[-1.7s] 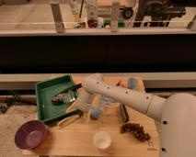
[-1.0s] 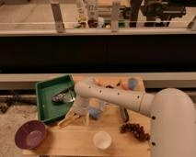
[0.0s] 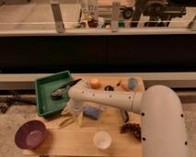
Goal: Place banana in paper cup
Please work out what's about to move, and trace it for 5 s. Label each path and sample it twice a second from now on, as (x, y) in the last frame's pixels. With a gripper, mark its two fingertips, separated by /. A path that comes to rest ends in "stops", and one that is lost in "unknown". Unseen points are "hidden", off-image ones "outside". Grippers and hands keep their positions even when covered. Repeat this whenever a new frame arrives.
pale yellow banana: (68, 121) (69, 120) (70, 119) (71, 117) (72, 116) (73, 115) (74, 114) (76, 114) (78, 116) (80, 118) (82, 120)
robot's right gripper: (78, 123)/(62, 112) (73, 120)/(67, 115) (73, 117)/(70, 114) (71, 113)/(70, 113) (73, 112)/(72, 111) (75, 111)/(74, 110) (78, 111)/(77, 110) (81, 112)/(81, 111) (87, 113)/(86, 112) (92, 115)/(92, 114) (95, 118)/(94, 116)

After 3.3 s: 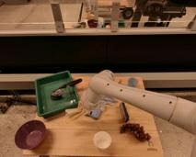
pale yellow banana: (75, 113) (77, 115) (79, 117) (81, 120) (84, 122) (86, 124) (88, 126) (90, 128) (92, 130) (94, 132) (96, 134)
robot's right gripper: (80, 111)/(79, 110) (85, 112)/(84, 111) (90, 114)/(89, 113) (94, 117)/(93, 115) (97, 120)/(96, 118) (99, 123)/(98, 122) (100, 126)/(99, 125) (101, 129)/(100, 127) (101, 130)/(100, 129) (102, 132)/(101, 130) (107, 141)/(98, 125)

